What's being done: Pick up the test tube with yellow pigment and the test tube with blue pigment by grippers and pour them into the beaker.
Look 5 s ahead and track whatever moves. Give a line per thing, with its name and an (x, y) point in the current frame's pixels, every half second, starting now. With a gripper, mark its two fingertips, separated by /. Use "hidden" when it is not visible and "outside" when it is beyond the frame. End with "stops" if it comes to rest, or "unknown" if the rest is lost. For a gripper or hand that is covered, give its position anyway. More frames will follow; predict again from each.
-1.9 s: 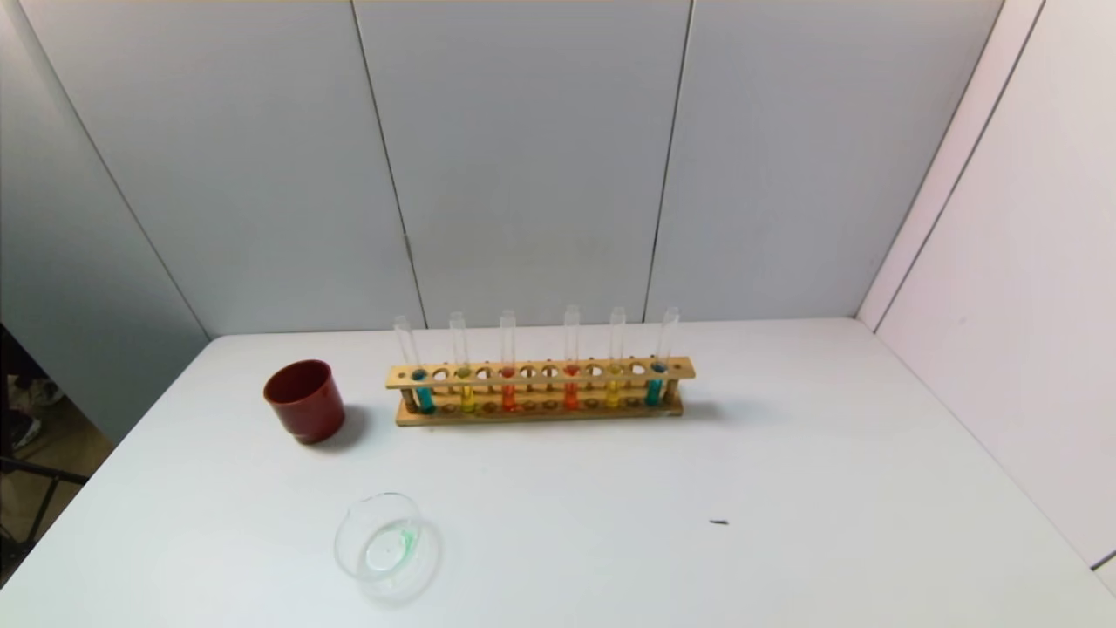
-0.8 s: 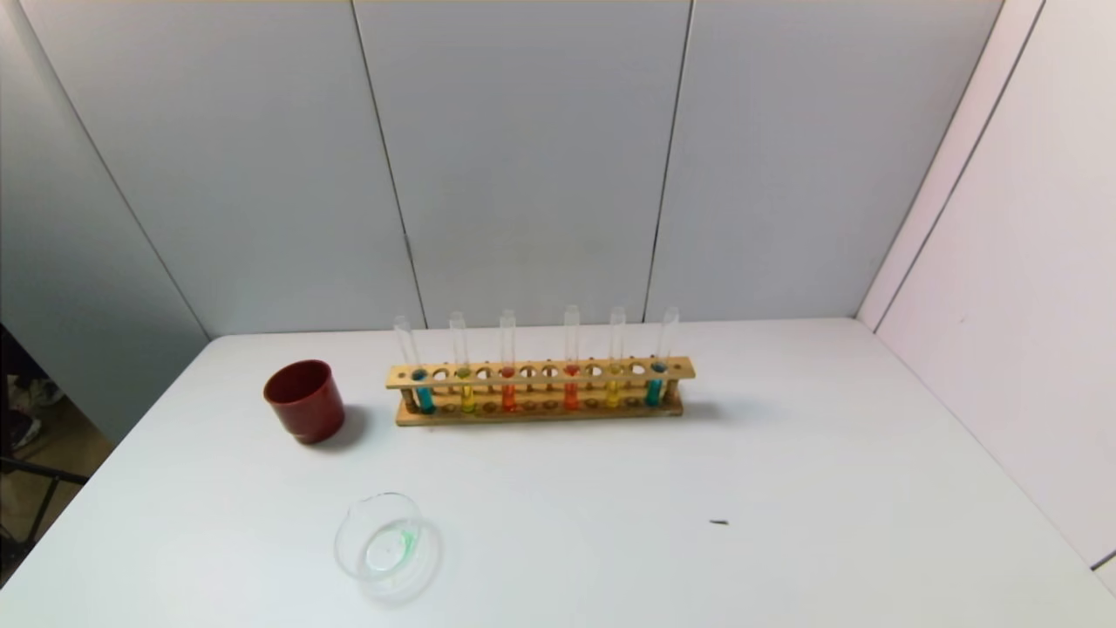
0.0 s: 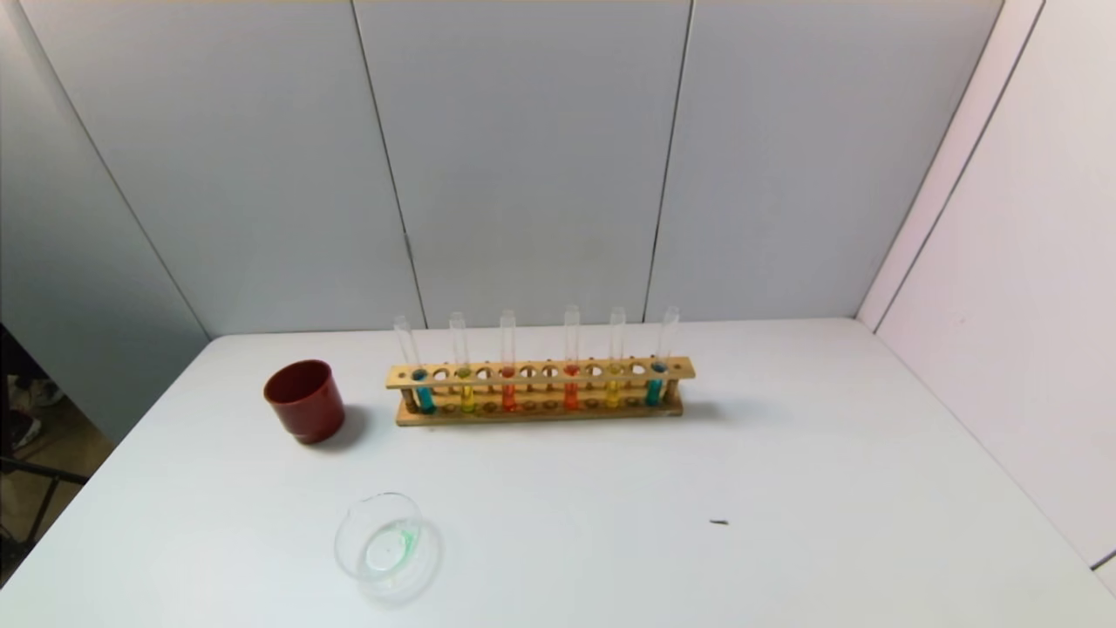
robot's left gripper: outside (26, 468)/(146, 499) (199, 374)/(291, 392) (288, 370)/(368, 385) (348, 356)/(421, 369) (369, 351)/(438, 362) (376, 338)/(443, 348) (383, 334)/(442, 343) (408, 340)/(421, 342) stops

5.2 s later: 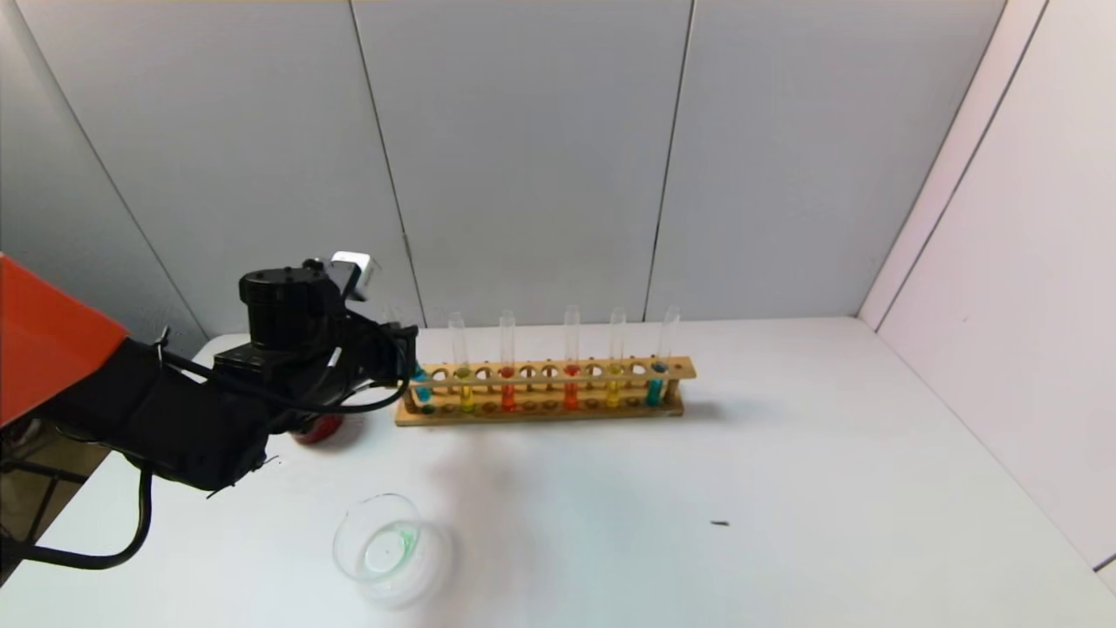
test tube with blue liquid: (408, 352) (402, 326) (379, 311) (341, 323) (274, 385) (232, 440) (236, 477) (241, 514) (246, 535) (252, 548) (257, 560)
robot's left gripper: (403, 331)/(414, 332) (397, 301)/(408, 303) (388, 275)/(400, 277) (340, 288)/(354, 292) (275, 348)/(290, 353) (229, 406)/(244, 414) (228, 439)/(242, 448) (244, 476)/(256, 487) (275, 497)/(284, 509) (287, 513)/(294, 527) (304, 523)/(309, 537)

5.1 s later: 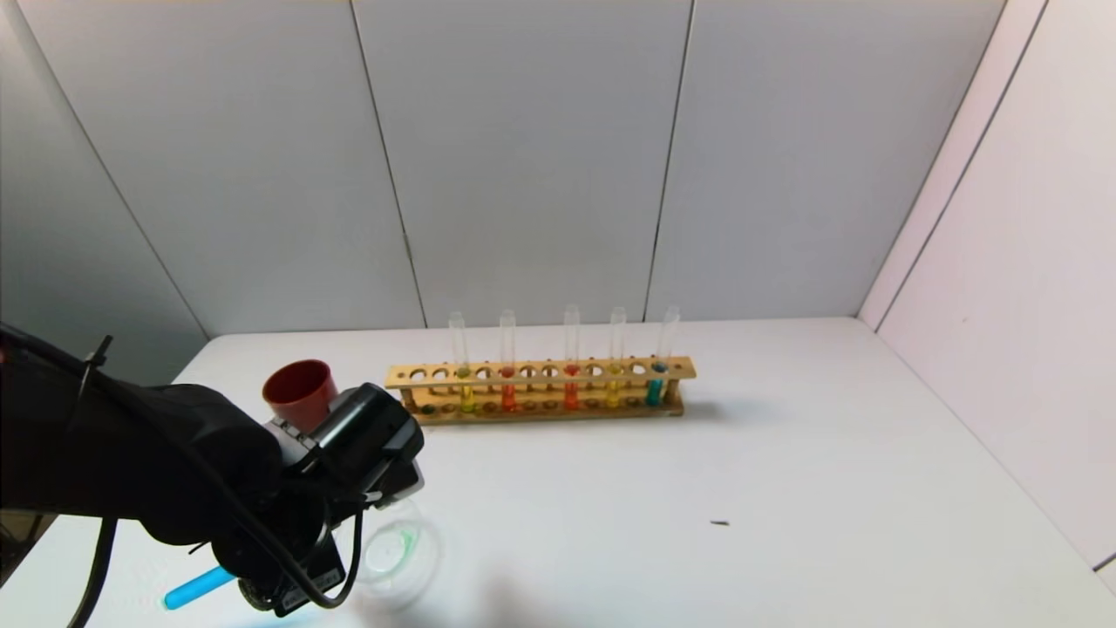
test tube with blue liquid: (258, 562) (250, 571) (244, 573) (255, 558) (254, 559) (253, 560) (251, 555) (249, 549) (248, 543) (250, 530) (251, 524)
robot's left gripper: (302, 526)/(307, 541) (298, 539)/(302, 554) (289, 549)/(292, 565) (305, 534)/(307, 549) (311, 534)/(312, 549) (304, 538)/(305, 554) (302, 541)/(302, 557) (298, 539)/(298, 555) (303, 530)/(302, 547) (305, 522)/(303, 538) (295, 520)/(292, 536)

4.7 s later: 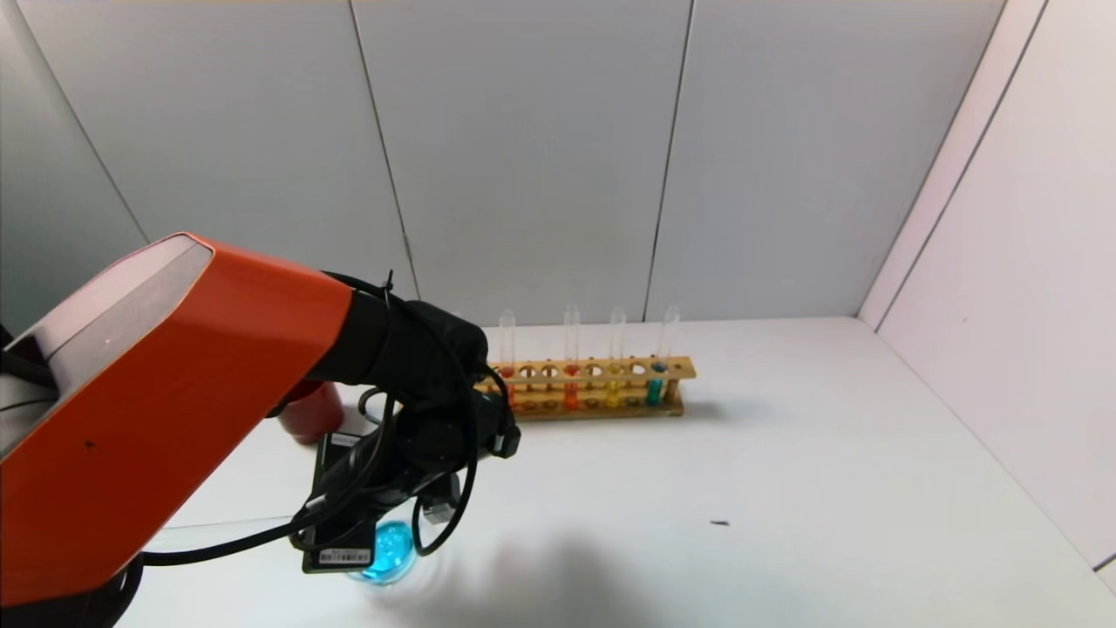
test tube with blue liquid: (253, 527) (250, 522) (247, 519) (243, 518) (250, 518) (250, 520) (244, 521) (227, 520) (232, 518) (255, 516) (278, 513)
robot's left gripper: (307, 521)/(305, 537) (294, 518)/(291, 535) (289, 518)/(285, 534) (282, 518)/(278, 534) (291, 518)/(287, 535) (292, 519)/(288, 536) (285, 520)/(282, 538) (267, 516)/(264, 533) (290, 515)/(293, 531) (328, 500)/(336, 512) (326, 459)/(337, 468)

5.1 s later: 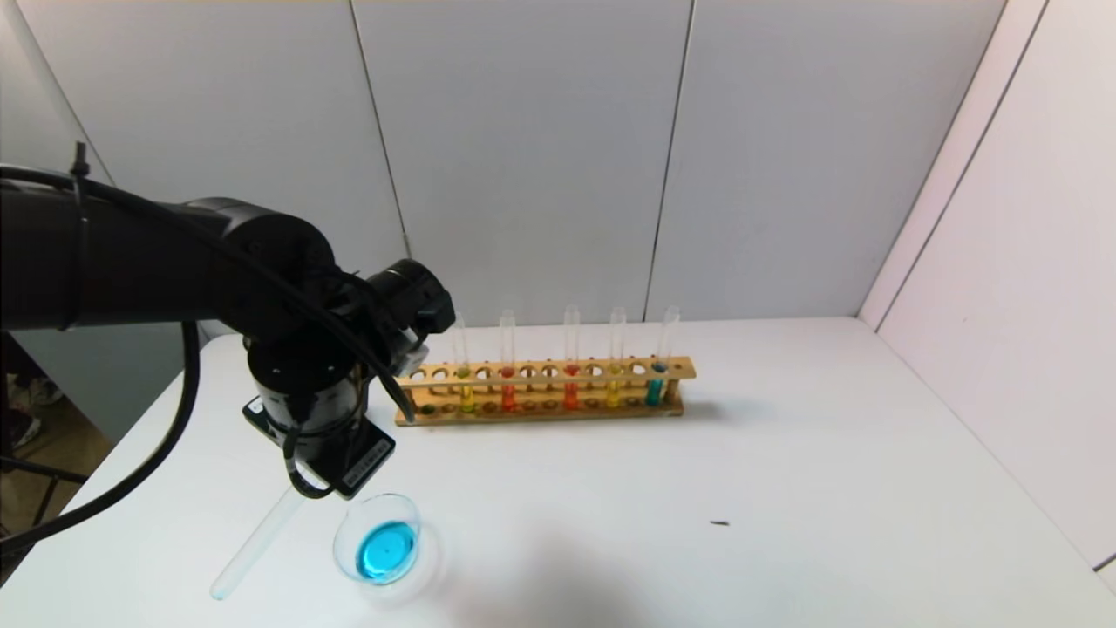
test tube with blue liquid: (281, 513) (265, 455) (262, 405) (264, 358) (267, 310) (281, 316) (288, 340) (294, 360) (301, 364) (307, 368) hidden
robot's left gripper: (324, 453)/(336, 462) (288, 398)/(303, 404) (244, 343)/(260, 345) (249, 292)/(264, 293) (266, 276)/(279, 277) (282, 288)/(295, 289) (288, 312)/(301, 313) (292, 335)/(307, 335) (268, 336)/(331, 338) (288, 330)/(372, 335) (341, 343)/(431, 347)

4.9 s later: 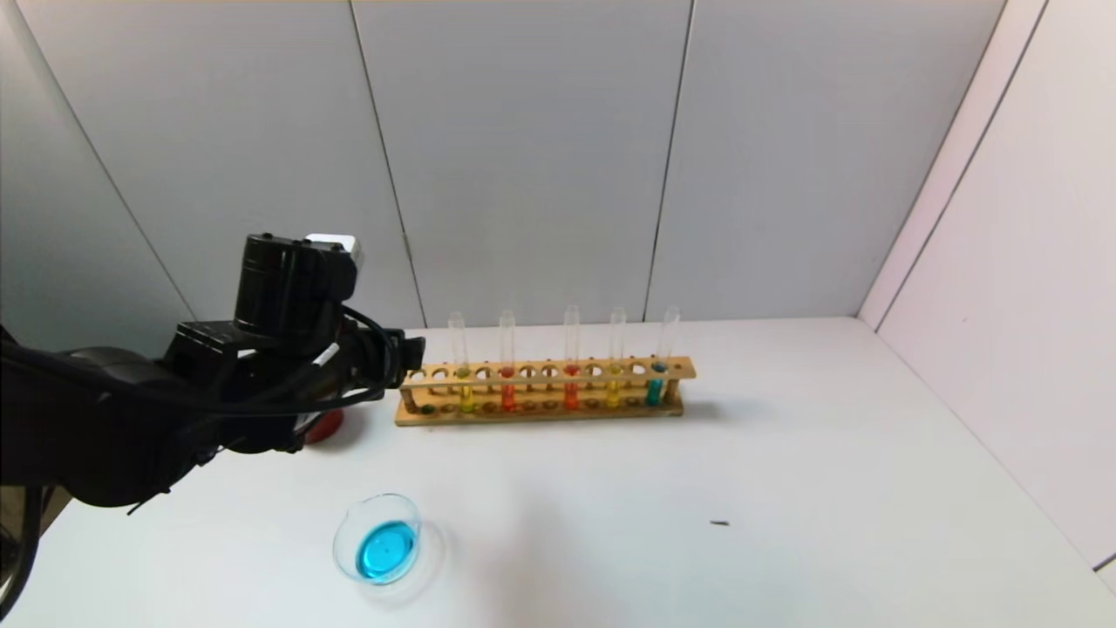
test tube with yellow liquid: (462, 363) (462, 363) (462, 363) (462, 363) (462, 363) (462, 363) (461, 361) (459, 355) (456, 341) (452, 324) (434, 314)
robot's left gripper: (333, 341)/(423, 344) (383, 347)/(470, 352) (406, 344)/(486, 345) (411, 336)/(486, 335) (419, 331)/(492, 330) (438, 333)/(474, 333) (449, 335)/(461, 335) (445, 325)/(457, 326) (441, 318)/(453, 319) (437, 300)/(449, 301) (431, 285)/(444, 286)

